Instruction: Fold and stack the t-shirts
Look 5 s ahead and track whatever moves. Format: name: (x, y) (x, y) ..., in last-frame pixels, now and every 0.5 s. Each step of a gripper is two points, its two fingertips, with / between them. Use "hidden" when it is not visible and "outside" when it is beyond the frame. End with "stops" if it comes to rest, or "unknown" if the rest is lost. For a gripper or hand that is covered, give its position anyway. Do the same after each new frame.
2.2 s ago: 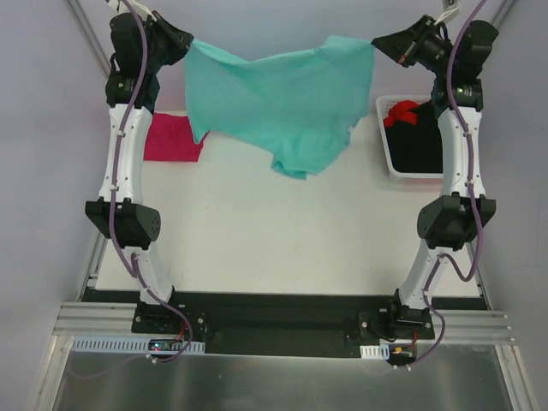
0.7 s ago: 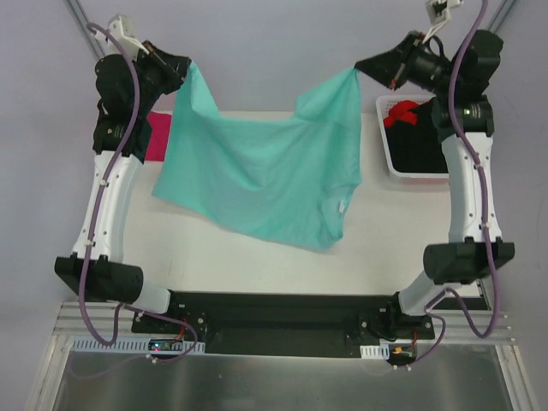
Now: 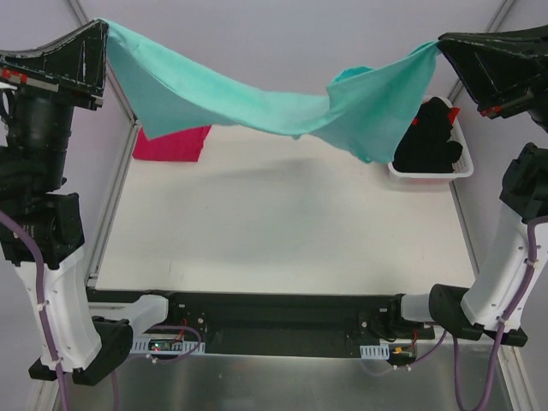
teal t-shirt: (279, 104) (269, 172) (297, 143) (306, 86) (286, 107) (278, 172) (284, 196) (285, 201) (286, 206) stops
robot's left gripper: (102, 16)/(103, 16) (121, 20)/(121, 20) (188, 30)/(189, 30) (191, 6)/(192, 6) (195, 83)/(195, 83) (204, 190)/(205, 190) (202, 218)/(202, 218) (188, 223)/(209, 208) (203, 209)/(222, 195) (214, 191)/(231, 177) (227, 181)/(244, 166)
robot's right gripper: (441, 32)/(441, 32) (428, 26)/(428, 26) (398, 14)/(398, 14) (399, 4)/(399, 4) (359, 111)/(359, 111) (333, 210)/(333, 210) (343, 252)/(344, 252) (339, 243)/(362, 244) (322, 203)/(342, 205) (318, 177)/(332, 182) (320, 154)/(332, 163)

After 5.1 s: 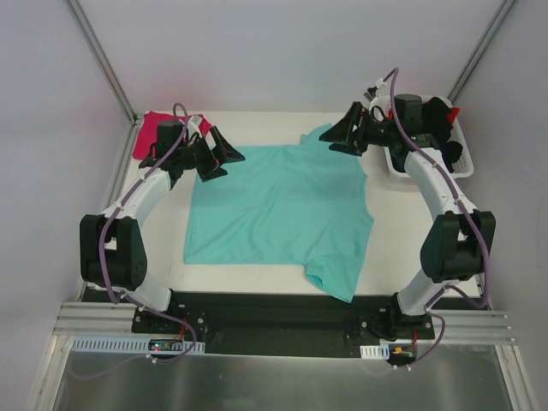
robot's left gripper: (228, 171)/(244, 156) (229, 178)/(245, 163) (221, 226)/(240, 210) (211, 234)/(232, 218) (208, 237)/(230, 221) (207, 235)/(229, 220) (206, 236)/(228, 220) (206, 236)/(228, 220) (206, 228)/(229, 214) (198, 198)/(225, 186) (198, 207)/(225, 197)
robot's right gripper: (321, 138)/(330, 146) (322, 156)/(332, 169) (317, 224)/(332, 233) (304, 277)/(324, 280) (292, 261)/(314, 263) (287, 272)/(309, 272) (280, 291)/(301, 289) (270, 277)/(292, 272) (306, 236)/(330, 239) (324, 193)/(352, 196) (337, 211)/(366, 211)

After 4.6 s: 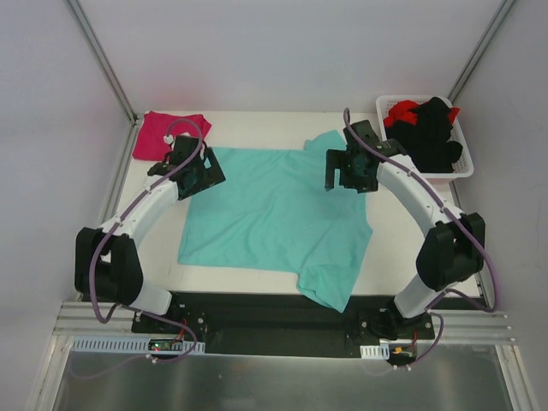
teal t-shirt: (283, 213) (283, 213) (283, 213) (283, 212) (283, 211) (283, 211) (283, 211) (283, 211) (284, 209) (284, 206) (287, 200)
robot's left gripper: (195, 191)/(222, 180) (198, 204)/(225, 194) (202, 205)/(228, 195) (204, 211)/(230, 201) (205, 204)/(231, 195) (201, 181)/(228, 170) (211, 165)/(236, 154) (215, 159)/(238, 146) (214, 163)/(234, 148) (213, 162)/(232, 145) (212, 161)/(231, 144)
robot's right gripper: (329, 189)/(358, 191) (336, 212)/(365, 212) (331, 221)/(359, 221) (330, 217)/(358, 218) (332, 207)/(359, 208) (327, 181)/(353, 183) (326, 163)/(349, 168) (321, 165)/(340, 172) (320, 166)/(339, 175) (318, 166)/(336, 176) (322, 149)/(338, 161)

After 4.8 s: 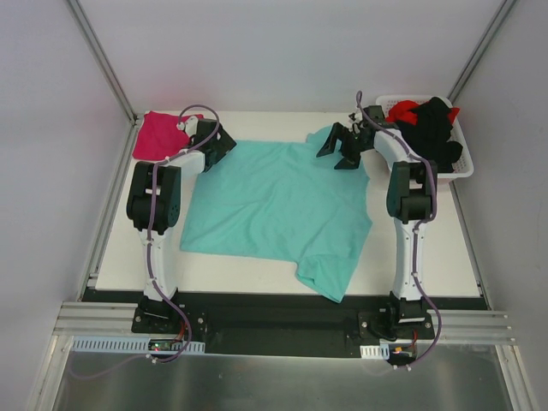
teal t-shirt: (284, 204) (293, 194) stops
robot's left gripper: (212, 161)/(231, 144) (213, 160)/(231, 143) (214, 155)/(233, 139) (209, 130)/(231, 114) (205, 221)/(228, 205) (197, 239)/(220, 223) (193, 249)/(218, 235) (191, 248)/(217, 233) (191, 246)/(217, 232) (193, 241)/(220, 226) (194, 238)/(221, 224)
robot's right gripper: (319, 156)/(336, 167) (328, 141)/(341, 155) (327, 140)/(338, 154) (332, 131)/(346, 143) (341, 215)/(363, 226) (354, 239)/(377, 248) (360, 252)/(377, 263) (361, 262)/(376, 276) (360, 272)/(372, 284) stops

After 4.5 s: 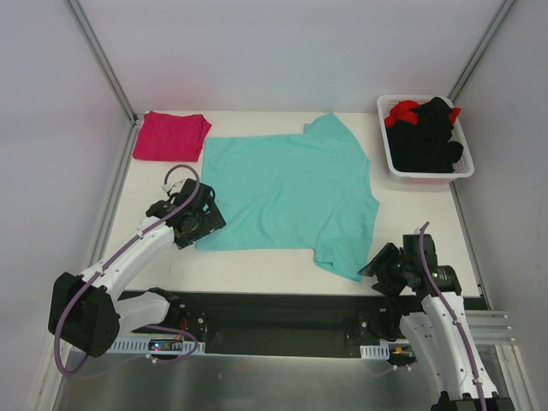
robot's left gripper: (193, 240)/(220, 226) (194, 238)/(221, 224) (195, 237)/(222, 223) (195, 238)/(222, 224) (195, 238)/(222, 224) (195, 238)/(222, 224) (189, 241)/(216, 226) (190, 253)/(206, 240) (197, 246)/(203, 240) (194, 250)/(206, 240) (194, 250)/(204, 240)
robot's right gripper: (360, 273)/(373, 285) (361, 272)/(371, 283) (358, 270)/(368, 280) (357, 272)/(366, 281) (358, 272)/(363, 277) (359, 275)/(361, 276) stops

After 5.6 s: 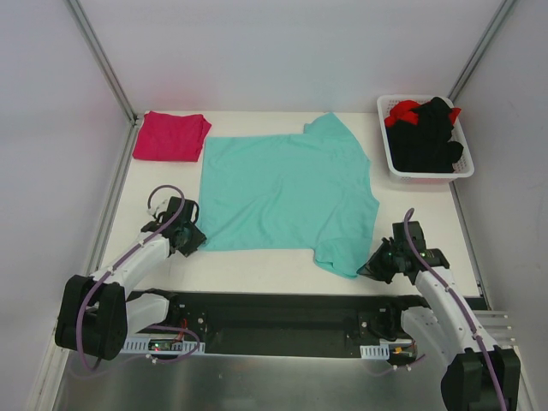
teal t-shirt: (292, 193) (290, 192) (289, 192) (287, 192) (286, 191) (285, 192) (284, 197) (285, 199) (285, 201) stops
robot's left gripper: (196, 247)/(202, 241) (198, 243)/(199, 242) (195, 242)/(195, 242) (188, 238)/(189, 238) (187, 239)/(187, 239) (185, 240)/(185, 240) (183, 243)/(184, 243) (183, 246)/(184, 246) (182, 249)/(182, 249) (185, 246)/(185, 246) (189, 240)/(190, 240)
robot's right gripper: (359, 271)/(359, 271) (361, 269)/(361, 269) (368, 260)/(368, 260) (378, 248)/(378, 248) (381, 238)/(381, 238) (382, 237)/(382, 237) (384, 246)/(384, 246) (385, 255)/(385, 255) (385, 257)/(385, 257) (385, 248)/(385, 248) (383, 239)/(383, 239)

